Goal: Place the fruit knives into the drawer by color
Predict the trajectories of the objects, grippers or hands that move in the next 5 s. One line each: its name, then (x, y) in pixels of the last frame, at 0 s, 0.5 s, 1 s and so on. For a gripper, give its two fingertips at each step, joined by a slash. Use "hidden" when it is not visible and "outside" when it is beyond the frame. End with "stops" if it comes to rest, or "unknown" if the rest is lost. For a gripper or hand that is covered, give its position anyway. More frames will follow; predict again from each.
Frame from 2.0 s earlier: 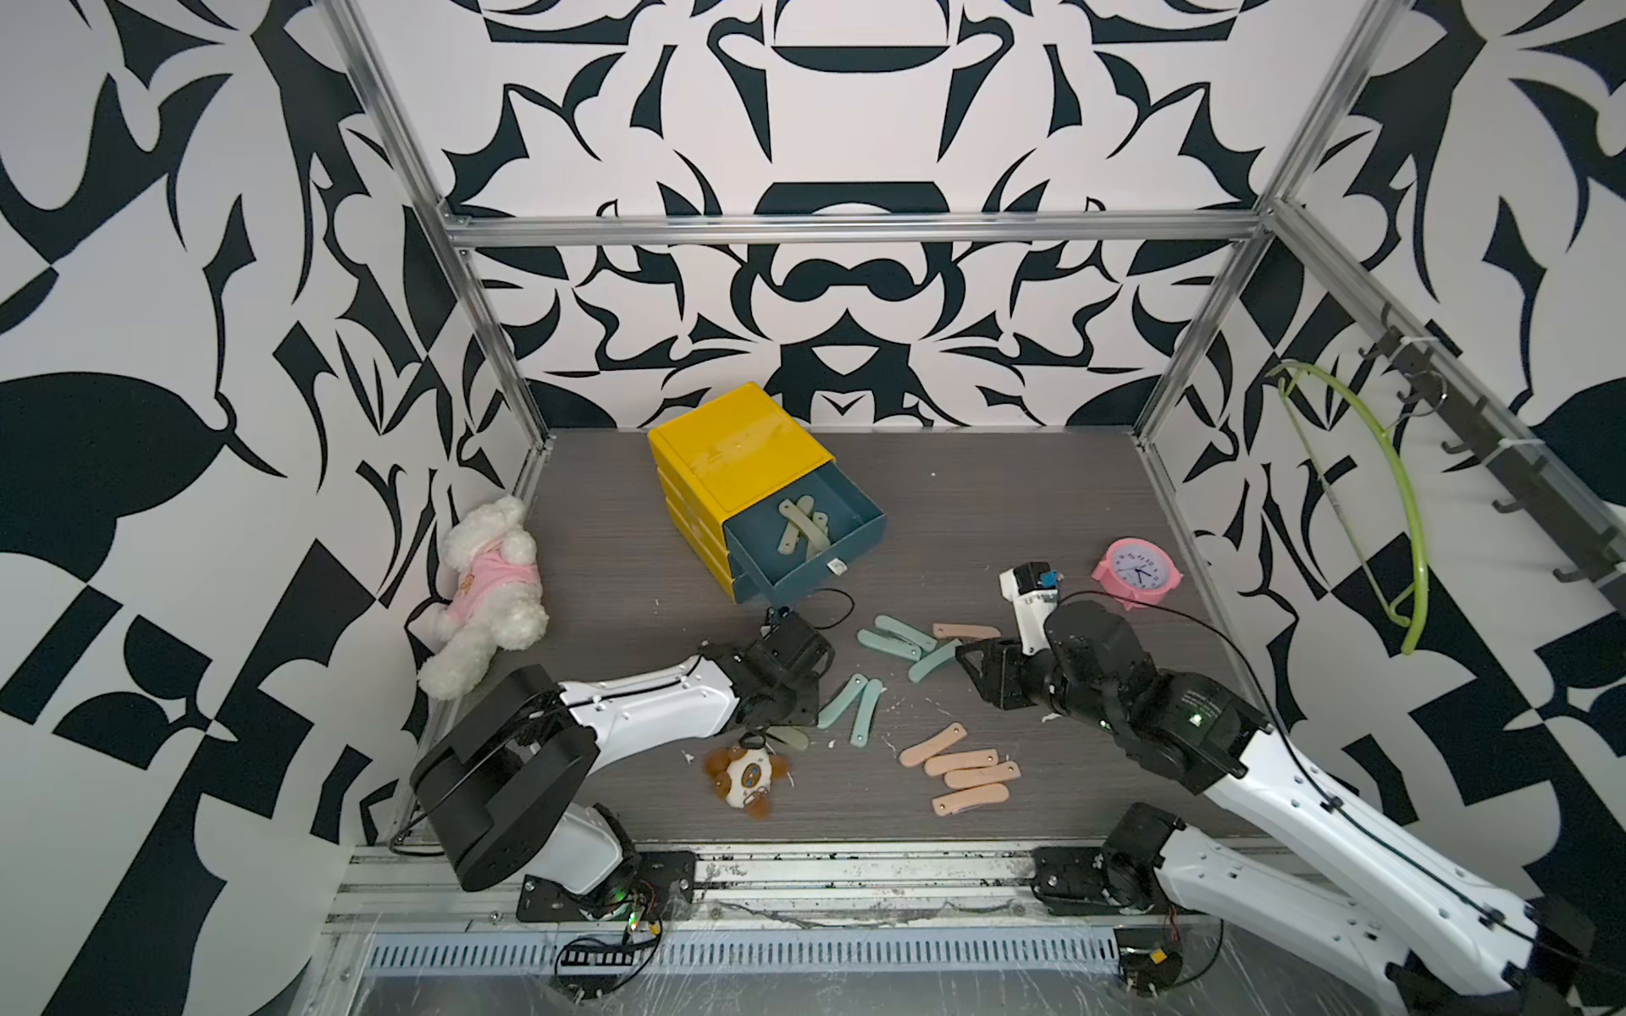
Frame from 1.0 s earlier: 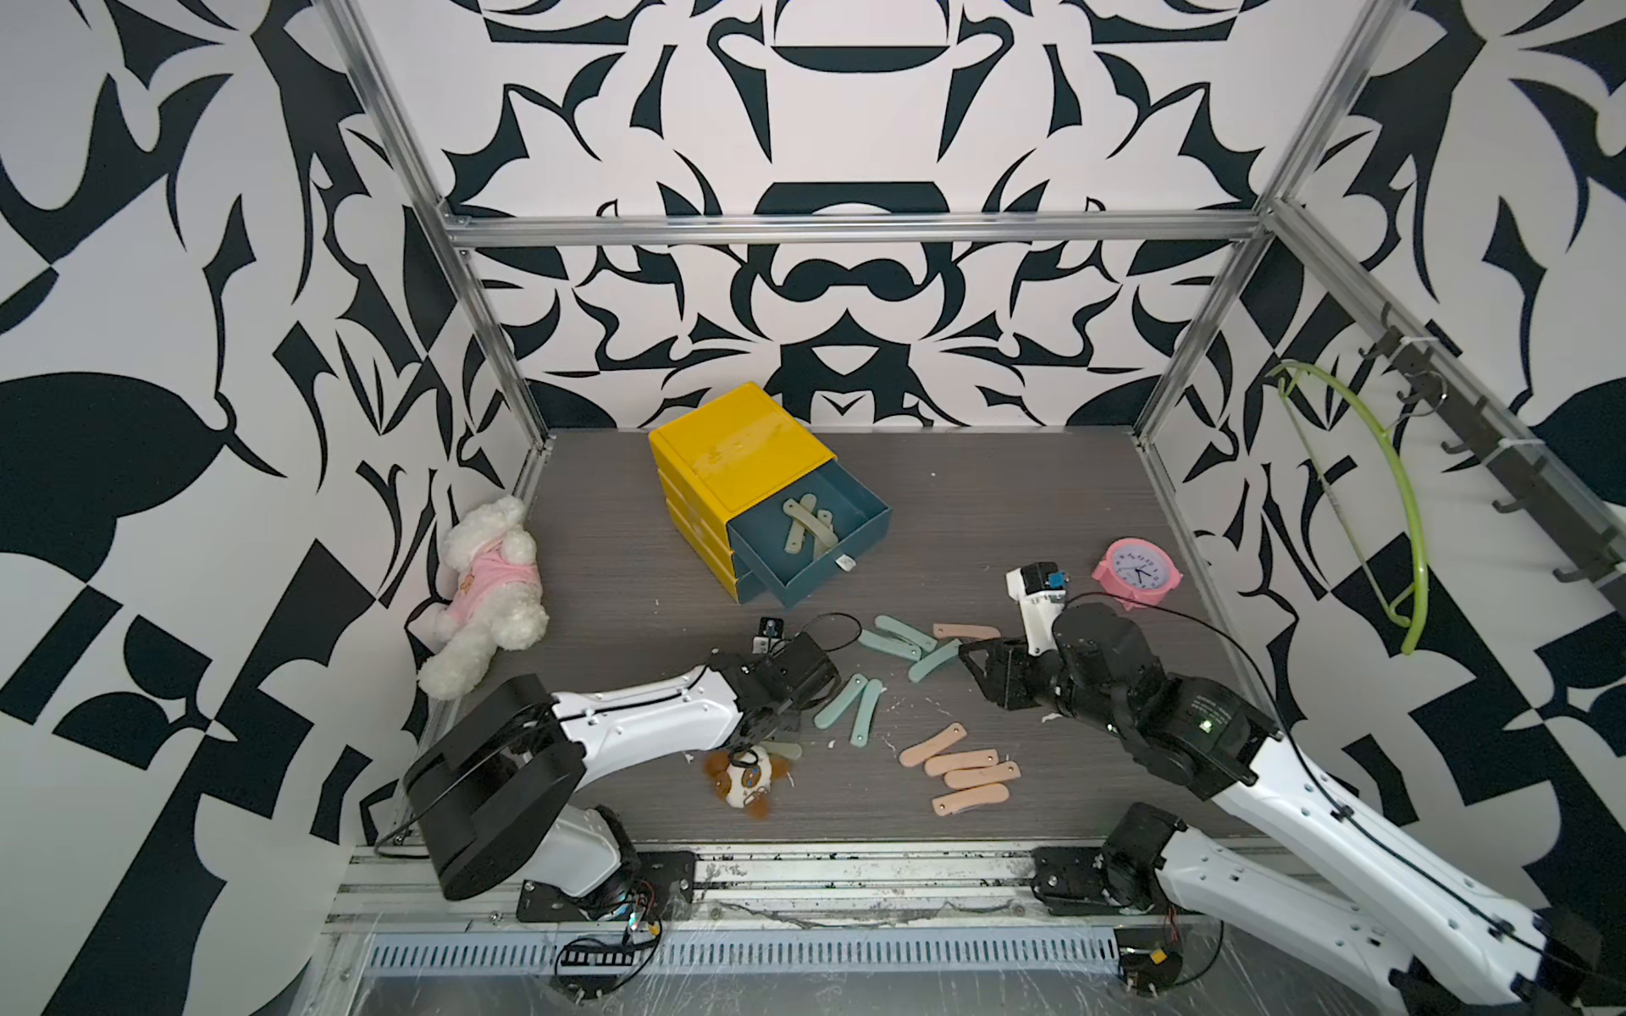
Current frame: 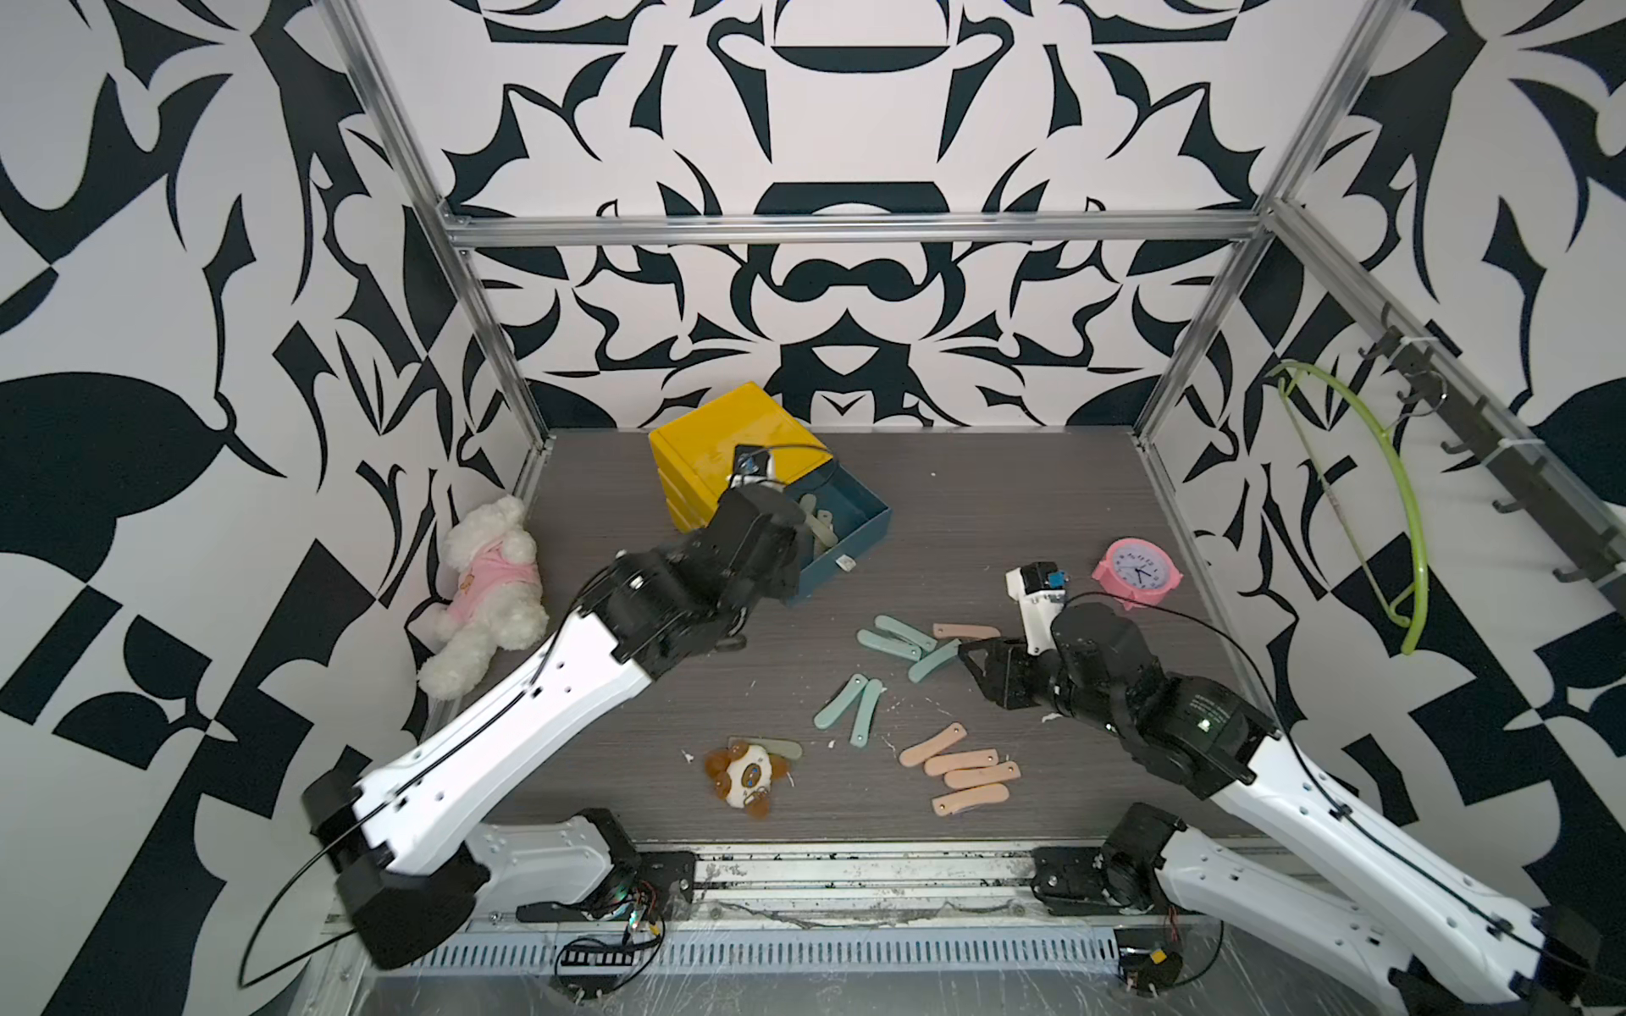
olive green fruit knife: (772, 747) (772, 747) (772, 747) (772, 747) hidden hidden hidden hidden (765, 734) (780, 722) (836, 698)
robot's left gripper: (758, 531)/(780, 533) (786, 516)/(821, 522) (755, 493)/(829, 498) (673, 542)/(751, 538) (648, 543)/(727, 537) (636, 543)/(717, 537) (639, 543)/(720, 538) (640, 548)/(721, 543) (641, 550)/(722, 545) (646, 554)/(726, 549) (652, 564)/(730, 559)
robot's right gripper: (959, 651)/(986, 649) (957, 653)/(985, 651) (927, 678)/(953, 673) (825, 770)/(846, 747) (788, 781)/(809, 746) (752, 762)/(772, 728) (774, 761)/(791, 731) (782, 762)/(791, 744) (788, 762)/(795, 749) (799, 745)/(808, 733) (859, 735)/(870, 725)

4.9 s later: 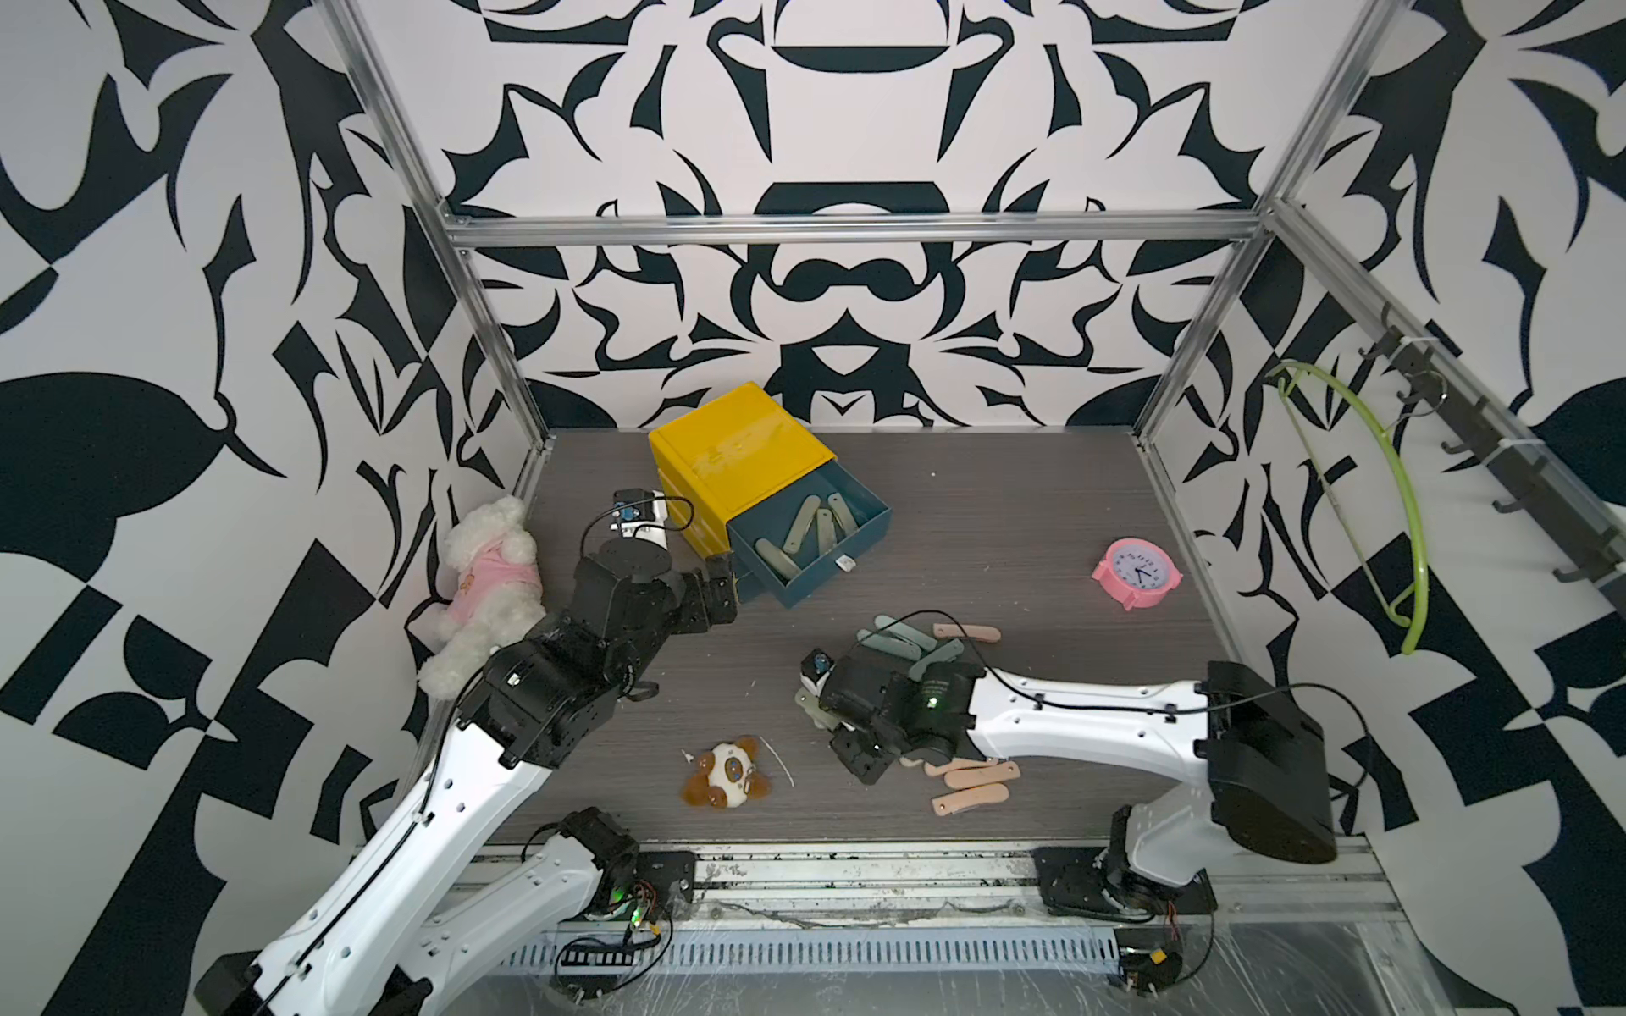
teal drawer: (808, 533) (808, 533) (808, 533) (808, 533) (808, 533) (792, 521) (776, 508) (761, 493) (748, 475) (739, 465) (739, 465)
olive green fruit knife: (777, 559) (777, 559) (777, 559) (777, 559) (777, 559) (760, 543) (744, 527) hidden hidden hidden hidden
olive green fruit knife: (821, 711) (899, 645) (851, 508) (823, 498) (831, 521) (816, 506) (801, 491) hidden hidden hidden hidden
robot's left gripper: (652, 563)/(730, 558) (654, 571)/(731, 565) (654, 571)/(730, 564) (658, 572)/(734, 565) (646, 532)/(719, 515) (659, 506)/(724, 485) (658, 504)/(722, 482) (664, 504)/(726, 480) stops
robot's right gripper: (845, 742)/(855, 731) (914, 688)/(927, 680) (862, 548)/(875, 542) (824, 520)/(843, 514) (839, 518)/(868, 510) (859, 567)/(888, 568) (817, 538)/(845, 541) (781, 505)/(807, 512) (767, 489)/(791, 499) (786, 521)/(806, 532) (767, 537)/(784, 550)

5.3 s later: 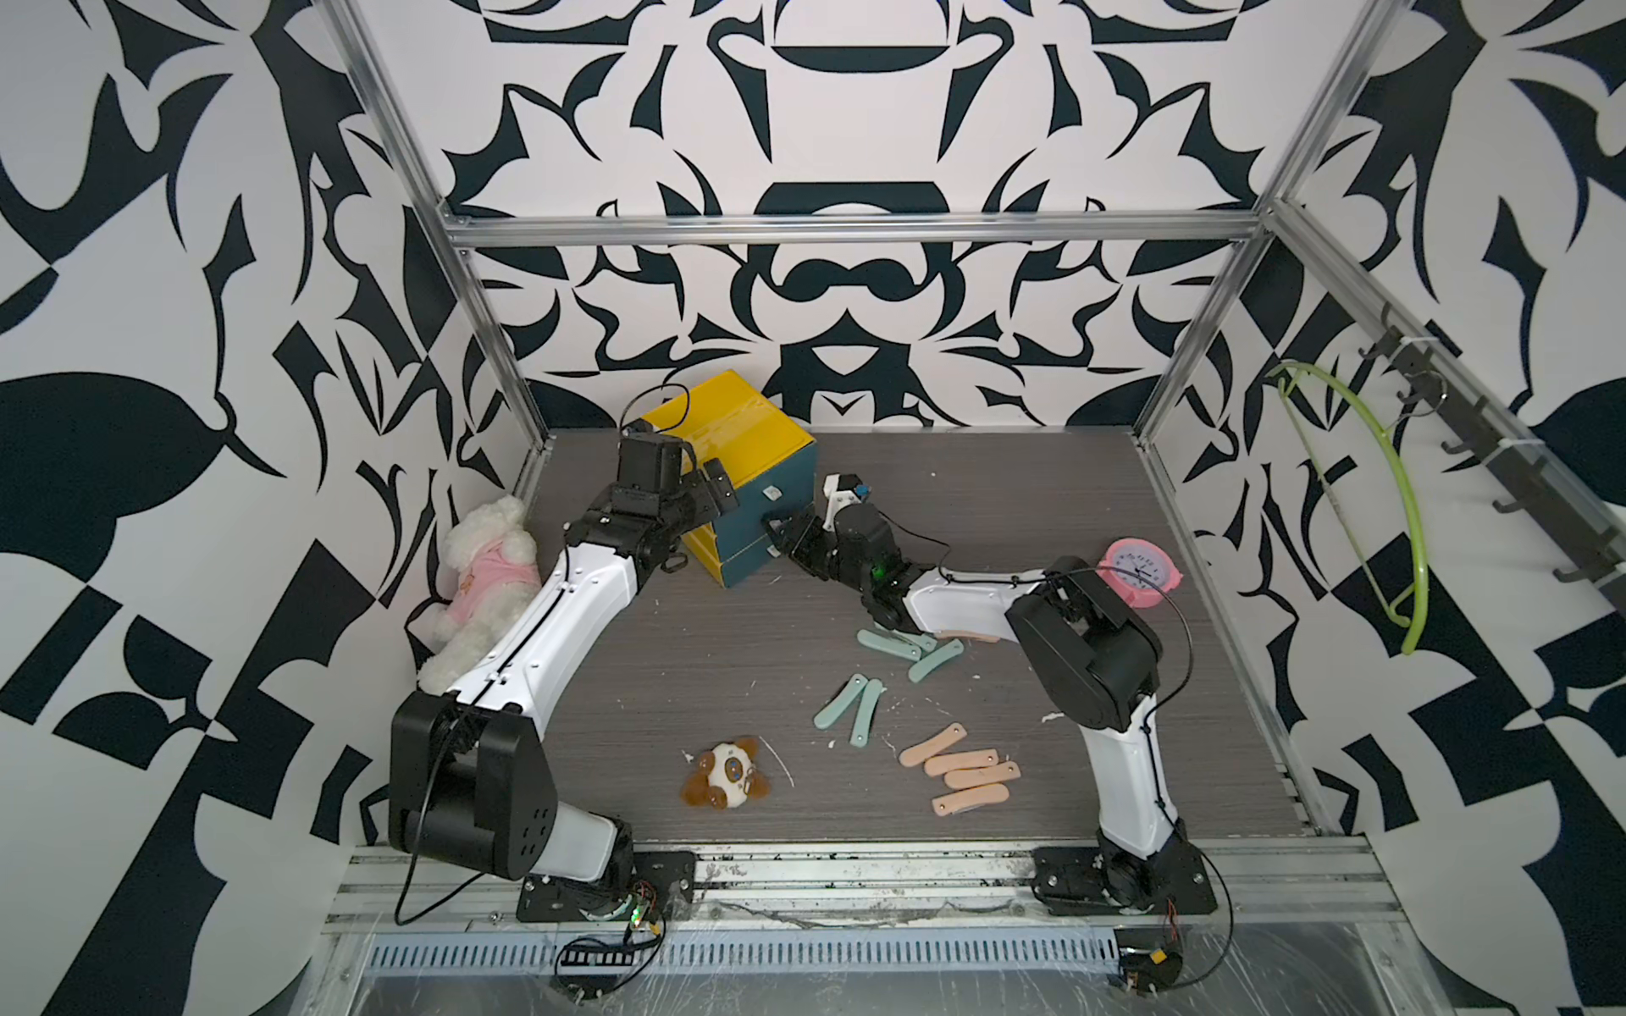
teal drawer: (747, 505) (747, 505) (753, 512) (778, 537) stops
robot's left gripper: (670, 507)/(729, 481) (670, 507)/(729, 481) (671, 507)/(730, 481) (674, 509)/(732, 482) (674, 509)/(732, 482) (666, 511)/(725, 484) (699, 559)/(760, 542) (703, 630)/(763, 613) (705, 634)/(764, 618) stops
robot's right gripper: (761, 520)/(778, 533) (764, 516)/(774, 526) (775, 529)/(776, 529) (801, 571)/(802, 571) (795, 571)/(810, 582) (821, 588)/(839, 595) (890, 634)/(912, 636) (922, 690)/(961, 692) (915, 654)/(953, 665) stops

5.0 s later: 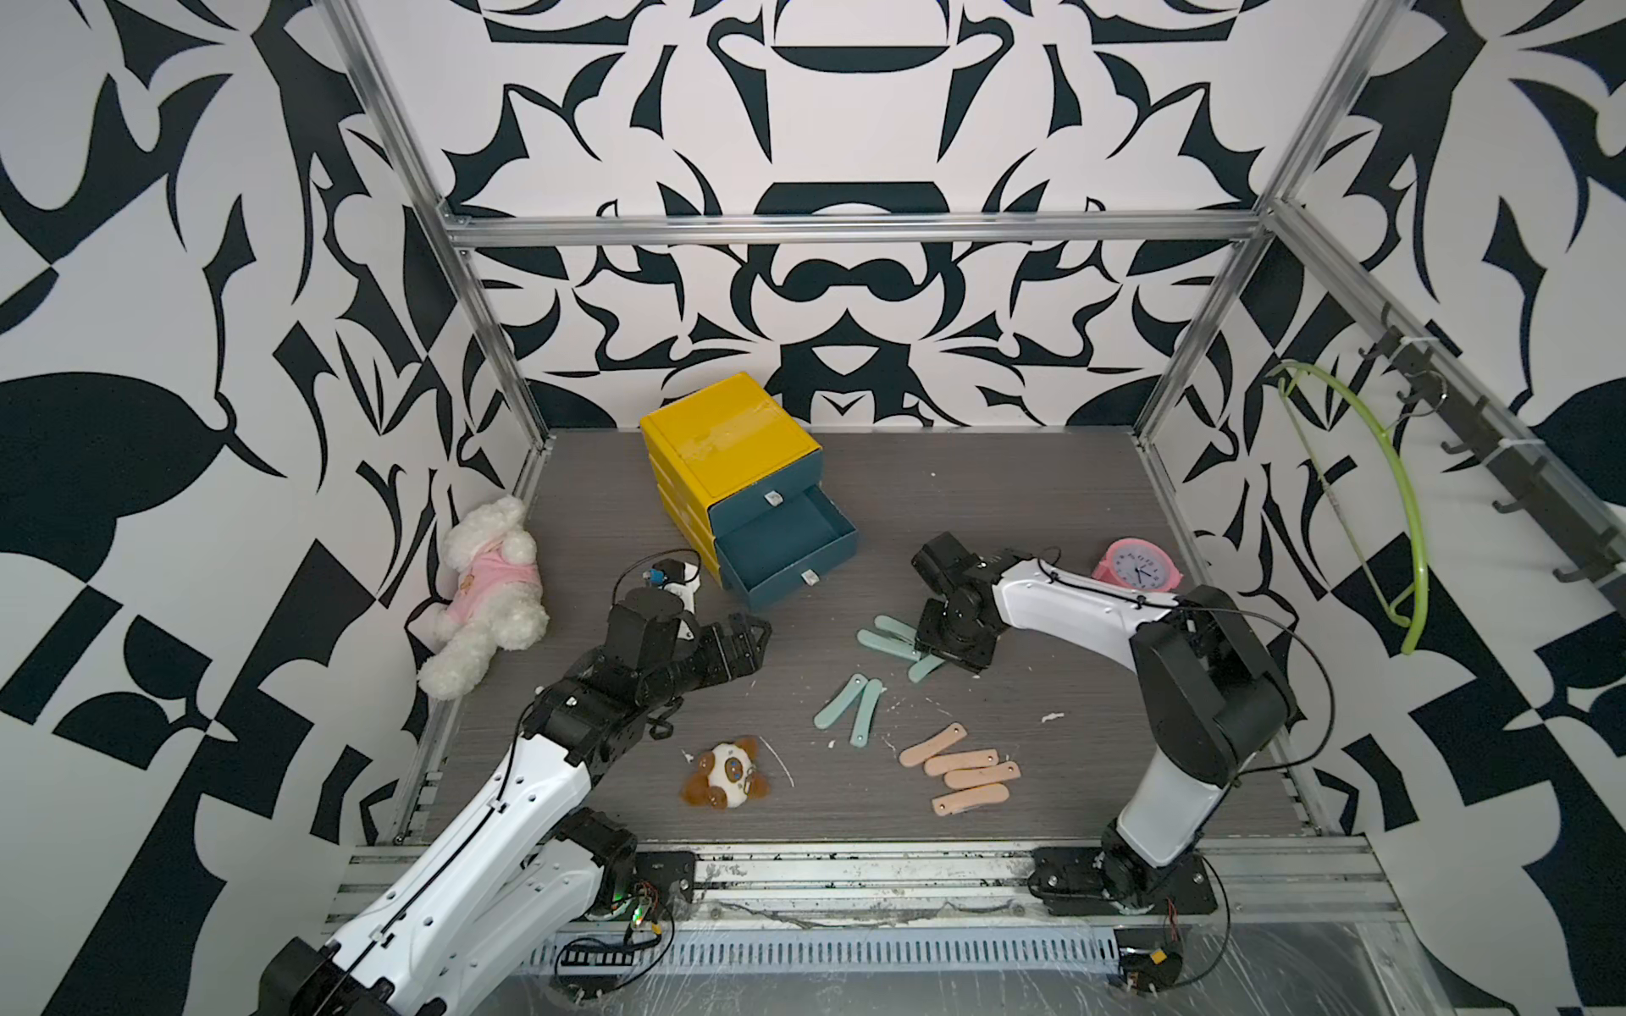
mint green fruit knife: (935, 660) (942, 667) (949, 674) (947, 671) (909, 620) (849, 555) (824, 552) (800, 548) (785, 546) stops
robot's left gripper: (712, 643)/(769, 628) (711, 648)/(767, 633) (711, 649)/(767, 634) (712, 652)/(769, 636) (713, 651)/(772, 638) (712, 657)/(772, 645) (714, 660)/(773, 649) (750, 667)/(808, 669) (804, 702)/(848, 721) (808, 704)/(843, 724) (828, 702)/(844, 713)
robot's right gripper: (925, 650)/(956, 662) (931, 663)/(958, 671) (941, 675)/(961, 679) (944, 676)/(958, 678) (924, 636)/(938, 635) (808, 518)/(821, 516) (784, 526)/(805, 526) (817, 512)/(841, 513) (907, 570)/(933, 573) (930, 572)/(958, 577) (942, 568)/(970, 575)

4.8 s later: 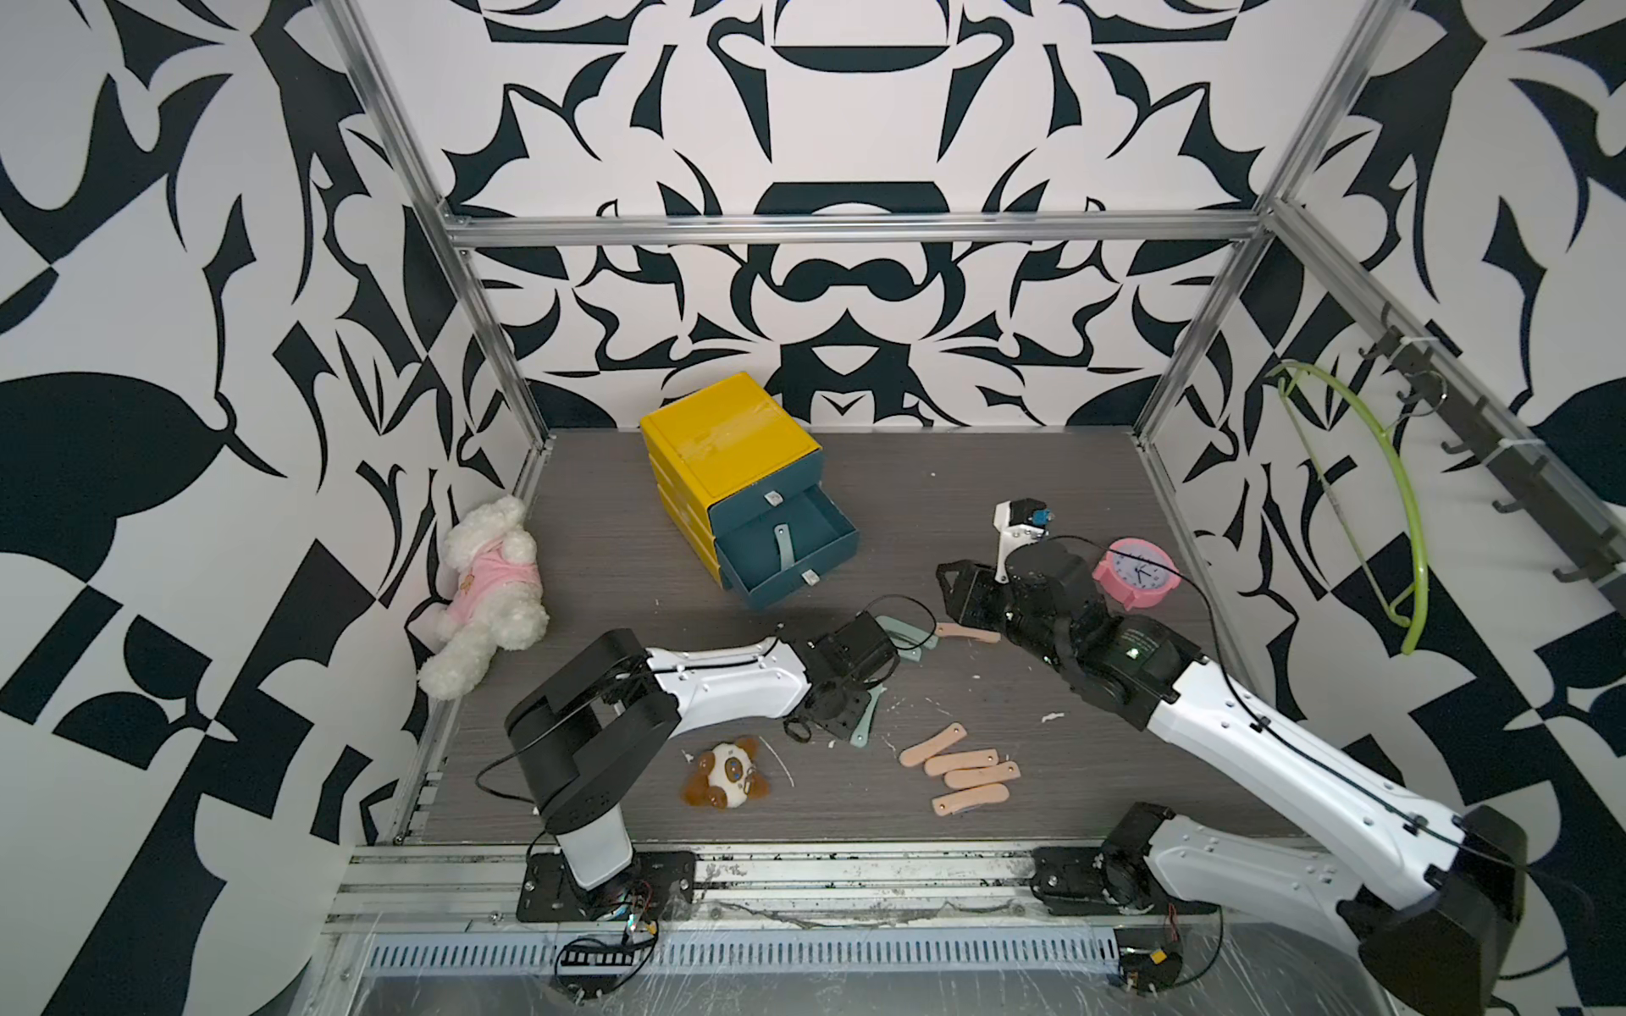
mint green fruit knife: (866, 711) (866, 711) (866, 711) (866, 711) (866, 711) (866, 711) (866, 711) (866, 711) (857, 714) (851, 704) (813, 606)
robot's left gripper: (823, 699)/(847, 715) (825, 700)/(840, 710) (807, 596)/(825, 604) (773, 522)/(789, 528) (769, 530)/(808, 545) (764, 513)/(835, 527) (734, 621)/(801, 631) (720, 639)/(786, 645) (719, 639)/(785, 645) (718, 640)/(785, 644) (705, 653)/(772, 652)
robot's right gripper: (939, 570)/(967, 576) (943, 570)/(971, 576) (948, 570)/(975, 577) (945, 576)/(972, 583) (939, 606)/(967, 613) (920, 649)/(949, 656) (864, 707)/(898, 710) (853, 698)/(887, 699) (845, 697)/(859, 694) (841, 688)/(854, 683) (806, 587)/(819, 583)

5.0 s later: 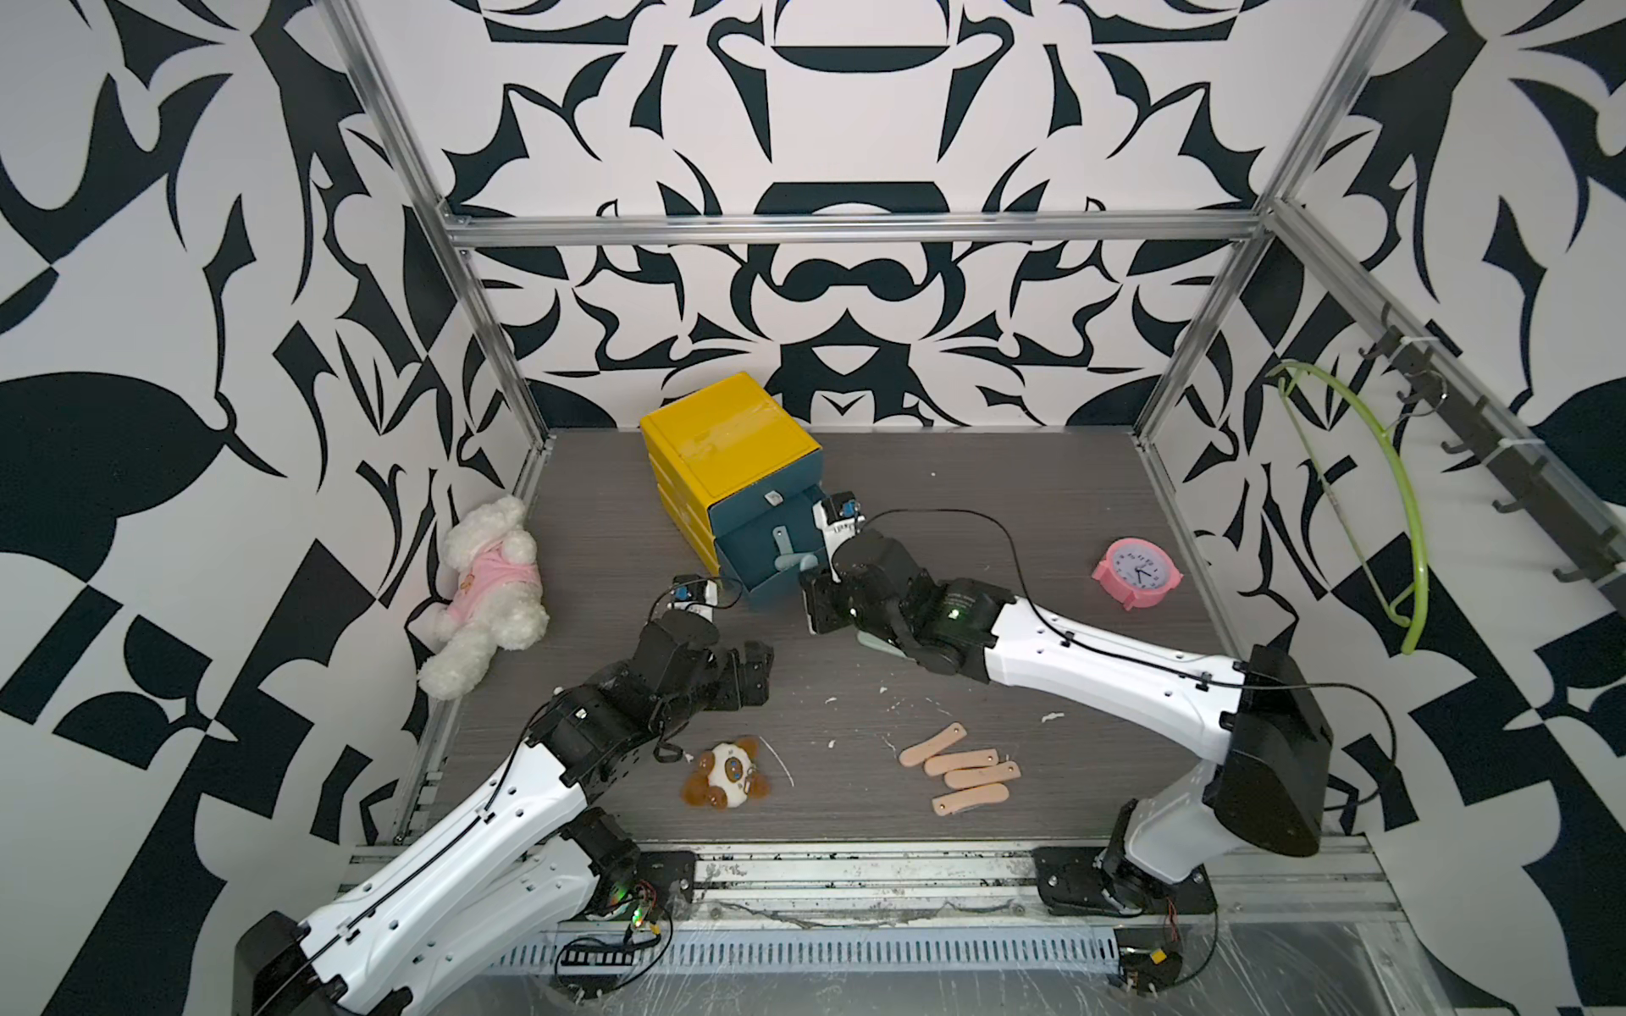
mint green fruit knife: (810, 599) (805, 556) (805, 536) stops
robot's left gripper: (704, 654)/(772, 653) (702, 657)/(769, 655) (712, 649)/(780, 650) (804, 633)/(864, 653) (889, 628)/(939, 652) (889, 629)/(937, 652) (890, 635)/(937, 658) (879, 667)/(920, 688) (875, 680)/(906, 702) (886, 683)/(903, 697) (874, 677)/(888, 687)
robot's right gripper: (802, 576)/(815, 573) (792, 507)/(804, 507) (787, 498)/(814, 502) (933, 553)/(960, 564) (1015, 603)/(1043, 617) (1032, 607)/(1063, 622) (1038, 614)/(1069, 629) stops

